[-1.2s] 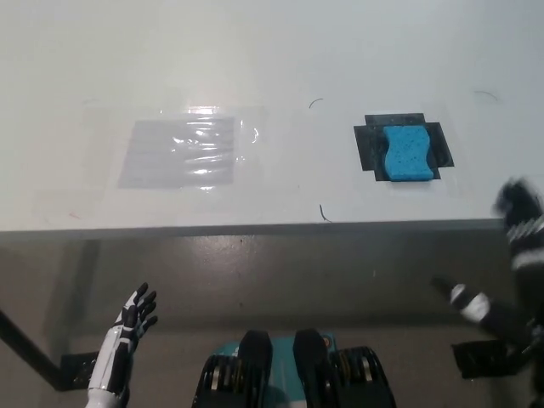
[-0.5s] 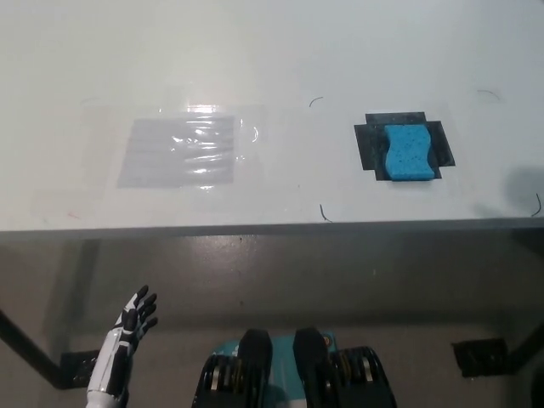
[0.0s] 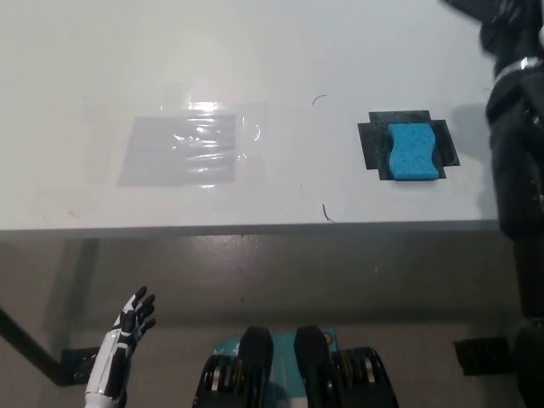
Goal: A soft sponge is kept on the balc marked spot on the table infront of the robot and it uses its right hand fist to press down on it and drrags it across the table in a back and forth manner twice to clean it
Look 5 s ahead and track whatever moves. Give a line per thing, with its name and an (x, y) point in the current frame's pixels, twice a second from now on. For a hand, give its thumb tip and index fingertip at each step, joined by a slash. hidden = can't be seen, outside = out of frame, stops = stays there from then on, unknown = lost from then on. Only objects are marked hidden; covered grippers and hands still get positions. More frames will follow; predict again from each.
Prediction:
blue sponge: (409, 152) (405, 151) (390, 152) (330, 164) (299, 170) (332, 163) (455, 157) (542, 169) (523, 165) (407, 156) (395, 155)
left robot hand: (131, 311)/(144, 287) (127, 316)/(140, 291) (128, 315)/(140, 289) (129, 313)/(142, 286) (129, 311)/(141, 285) (129, 310)/(140, 284) (152, 325)/(137, 287) (155, 330)/(136, 288) (156, 334)/(136, 290) (154, 331)/(136, 290) (153, 330)/(135, 289)
right robot hand: (440, 0)/(493, 0) (395, 122)/(422, 116) (374, 131)/(400, 127) (304, 144)/(339, 138) (265, 153)/(306, 142) (298, 149)/(339, 137) (435, 141)/(468, 133) (533, 142)/(542, 138) (505, 138)/(529, 141) (385, 132)/(427, 131) (370, 129)/(415, 121)

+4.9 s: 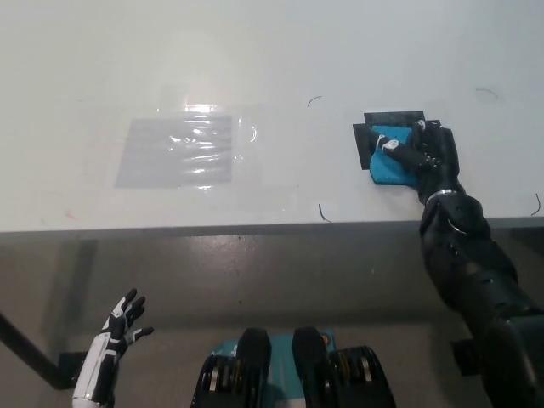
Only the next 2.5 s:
left robot hand: (153, 330)/(135, 289) (155, 332)/(136, 291) (156, 338)/(137, 297) (155, 337)/(137, 296) (146, 318)/(137, 282) (118, 296)/(138, 269)
right robot hand: (369, 133)/(413, 130) (381, 105)/(427, 66) (420, 88)/(490, 37) (431, 206)/(492, 129) (378, 331)/(442, 248) (363, 328)/(414, 252)

